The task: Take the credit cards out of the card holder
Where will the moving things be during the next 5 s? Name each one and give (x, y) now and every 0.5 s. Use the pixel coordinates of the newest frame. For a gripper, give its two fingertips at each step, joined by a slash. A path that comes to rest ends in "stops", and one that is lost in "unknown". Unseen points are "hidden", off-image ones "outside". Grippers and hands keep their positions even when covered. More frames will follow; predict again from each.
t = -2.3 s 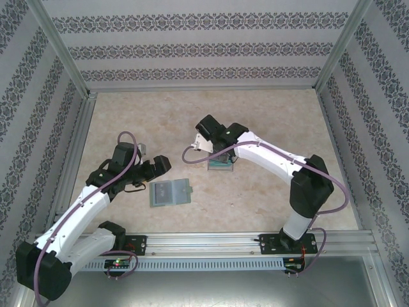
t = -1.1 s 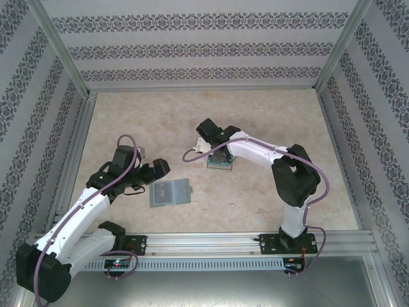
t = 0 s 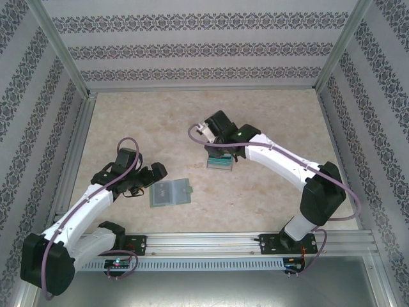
robot's left gripper: (146, 184)/(164, 173) (150, 196)/(164, 184) (153, 195)/(167, 183) (153, 192)/(166, 180) (155, 193)/(169, 181) (159, 191)/(172, 179) (161, 190)/(174, 177) (157, 191)/(170, 179) (161, 186)/(164, 183) (161, 191)/(165, 188) (162, 190)/(165, 188)
robot's right gripper: (210, 146)/(215, 142) (184, 185)/(188, 183) (185, 189)/(189, 187) (185, 189)/(189, 187) (185, 189)/(189, 187) (185, 189)/(189, 188) (185, 189)/(189, 187) (188, 178)/(193, 177) (177, 181)/(181, 181) (176, 186)/(180, 187) (175, 188)/(177, 188)

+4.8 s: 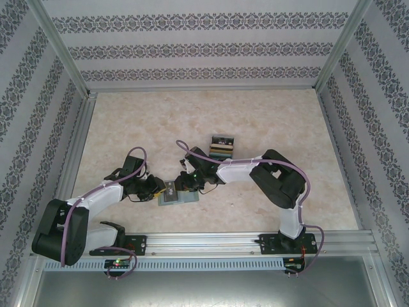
black VIP card: (170, 191) (170, 191) (175, 189) (175, 189) (175, 189) (176, 189) (186, 184) (197, 158) (214, 144) (221, 142) (222, 143)
robot's left gripper: (162, 190)/(165, 187) (162, 190)/(165, 188) (162, 190)/(163, 188) (163, 185)/(165, 183) (169, 188)/(169, 188) (168, 188)/(169, 187) (168, 188)/(169, 187) (163, 177)/(175, 170) (160, 174)/(176, 164) stops
robot's right gripper: (175, 187)/(178, 188) (176, 188)/(176, 188) (181, 184)/(181, 184) (181, 184)/(181, 184) (179, 184)/(181, 184) (180, 184)/(180, 184) (190, 180)/(191, 180) (201, 155)/(201, 155) (221, 138)/(221, 138) stops

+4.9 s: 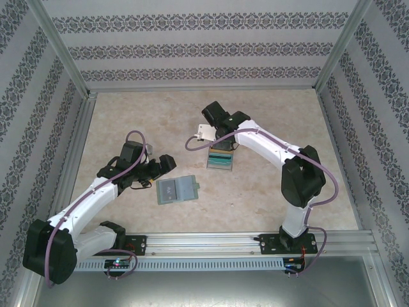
robot's left gripper: (158, 175)/(174, 165) (158, 175)/(174, 165) (158, 176)/(175, 165) (158, 176)/(175, 165) (157, 181)/(173, 171) (159, 187)/(170, 180) (162, 191)/(172, 184) (162, 191)/(172, 184) (161, 191)/(171, 184) (164, 190)/(174, 182) (167, 187)/(177, 180)
robot's right gripper: (221, 137)/(221, 136) (222, 140)/(222, 140) (222, 141)/(223, 134) (225, 137)/(227, 130) (215, 131)/(220, 125) (193, 179)/(198, 176) (191, 189)/(196, 187) (190, 190)/(195, 188) (189, 190)/(194, 188) stops

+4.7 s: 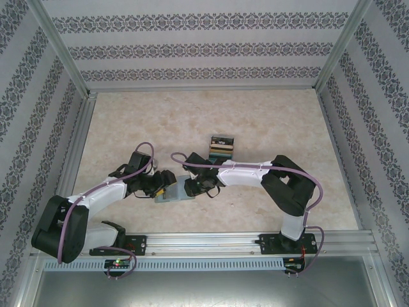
robot's left gripper: (166, 188)/(176, 181) (168, 186)/(178, 179) (161, 186)/(171, 179) (159, 190)/(170, 183) (158, 191)/(169, 184) (163, 190)/(173, 183) (164, 189)/(179, 178) (163, 188)/(178, 178) (159, 187)/(166, 182) (160, 188)/(162, 186) (161, 189)/(163, 187)
robot's right gripper: (188, 190)/(193, 188) (187, 190)/(192, 188) (187, 190)/(192, 188) (187, 190)/(192, 188) (187, 190)/(192, 188) (187, 190)/(192, 188) (187, 190)/(191, 188) (192, 186)/(198, 185) (179, 180)/(183, 179) (173, 185)/(176, 185) (173, 185)/(177, 186)

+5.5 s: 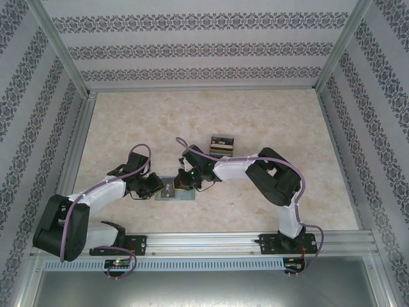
black VIP card: (167, 187) (170, 187) (174, 186) (178, 185) (188, 176) (205, 157) (218, 143) (222, 145) stops
robot's left gripper: (161, 189)/(163, 187) (161, 188)/(162, 187) (162, 188)/(162, 188) (162, 188)/(163, 187) (162, 188)/(163, 187) (158, 182)/(170, 174) (155, 178)/(172, 167) (155, 178)/(172, 167) stops
robot's right gripper: (174, 186)/(174, 186) (178, 184)/(178, 184) (176, 183)/(179, 184) (179, 183)/(179, 183) (195, 175)/(195, 176) (207, 146)/(208, 146) (225, 137)/(225, 137) (222, 137)/(222, 136) (222, 140)/(222, 139) (224, 142)/(224, 142) (225, 140)/(226, 134)

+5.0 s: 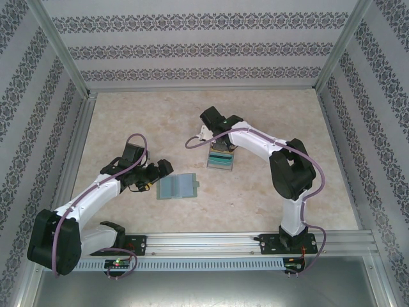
robot's left gripper: (154, 181)/(171, 170) (154, 181)/(171, 170) (157, 186)/(172, 176) (159, 188)/(174, 178) (160, 188)/(174, 178) (159, 185)/(173, 175) (158, 184)/(172, 174) (160, 186)/(174, 176) (164, 185)/(178, 174) (163, 184)/(177, 173) (161, 181)/(167, 177)
robot's right gripper: (225, 140)/(226, 135) (227, 132)/(229, 127) (208, 149)/(212, 147) (192, 183)/(196, 181) (192, 186)/(195, 185) (189, 185)/(193, 184) (189, 185)/(193, 184) (189, 185)/(193, 184) (189, 185)/(192, 185) (190, 185)/(194, 184) (183, 175)/(186, 175)

